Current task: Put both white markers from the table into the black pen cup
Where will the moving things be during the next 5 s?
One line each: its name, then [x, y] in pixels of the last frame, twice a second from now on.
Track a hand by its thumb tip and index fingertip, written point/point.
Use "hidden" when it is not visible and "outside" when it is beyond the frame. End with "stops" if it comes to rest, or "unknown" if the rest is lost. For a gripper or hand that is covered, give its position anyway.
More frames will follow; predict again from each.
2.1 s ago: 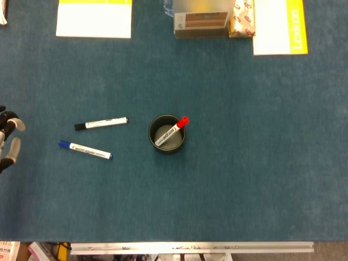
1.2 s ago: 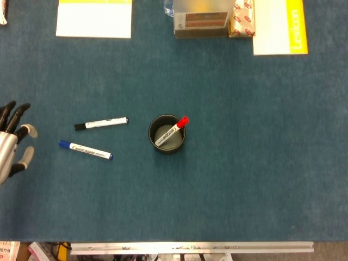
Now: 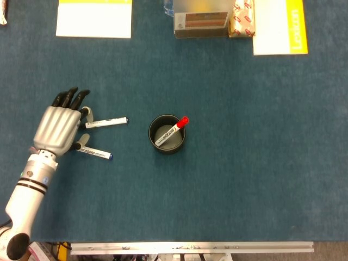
white marker with black cap: [102, 123] [102, 123] [102, 123] [102, 123] [102, 123] [102, 123] [102, 124] [102, 125] [105, 124] [111, 114] [118, 102]
five-fingered robot hand: [87, 135]/[90, 121] [97, 132]/[100, 119] [107, 131]/[110, 118] [112, 130]/[116, 117] [112, 129]/[116, 117] [110, 128]/[114, 116] [109, 129]/[111, 118] [110, 129]/[111, 120] [112, 127]/[113, 120] [119, 118]/[119, 110] [126, 106]/[125, 98]

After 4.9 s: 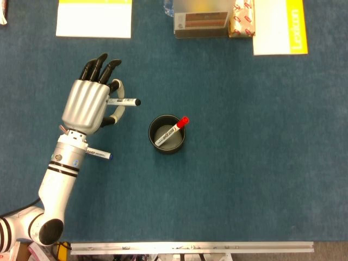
white marker with black cap: [115, 102] [138, 103] [160, 104] [167, 107] [171, 115] [175, 122] [176, 128] [174, 132] stops
five-fingered robot hand: [122, 107]/[122, 98] [145, 106]/[143, 97] [165, 107]/[162, 97] [171, 109]/[167, 100] [175, 117]/[171, 108] [178, 123]/[174, 113] [179, 125]/[177, 110] [169, 125]/[171, 103] [142, 127]/[147, 108] [105, 143]/[114, 130] [97, 156]/[107, 142]

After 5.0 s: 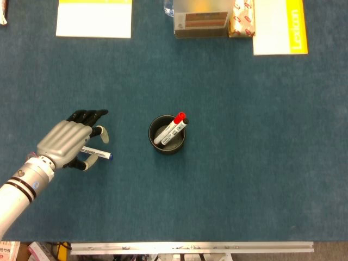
five-fingered robot hand: [97, 156]/[107, 142] [95, 160]/[104, 147] [93, 158]/[103, 144] [90, 158]/[100, 144] [86, 159]/[96, 145] [86, 159]/[96, 147] stops

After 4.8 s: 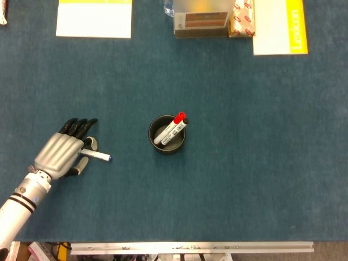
white marker with blue cap: [85, 152] [85, 152] [85, 152] [85, 152] [85, 153] [85, 154] [92, 150] [105, 136] [119, 118] [134, 107] [154, 115]
five-fingered robot hand: [87, 158]/[95, 150] [88, 157]/[95, 149] [90, 160]/[98, 147] [90, 159]/[98, 147] [91, 159]/[96, 151] [91, 159]/[95, 153] [98, 155]/[101, 148] [111, 142]/[114, 134] [125, 123]/[126, 114] [139, 110]/[138, 100] [160, 117]/[158, 107]

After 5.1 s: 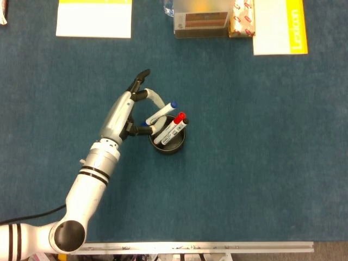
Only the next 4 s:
white marker with blue cap: [159, 115] [172, 113] [179, 115] [181, 119] [178, 121] [169, 140] stops
five-fingered robot hand: [165, 117]/[163, 107] [179, 116]/[177, 105] [186, 117]/[184, 107] [187, 120]/[184, 111] [184, 122]/[181, 113] [182, 122]/[176, 85] [149, 113]/[150, 80] [78, 128]/[85, 98] [28, 150]/[38, 122]

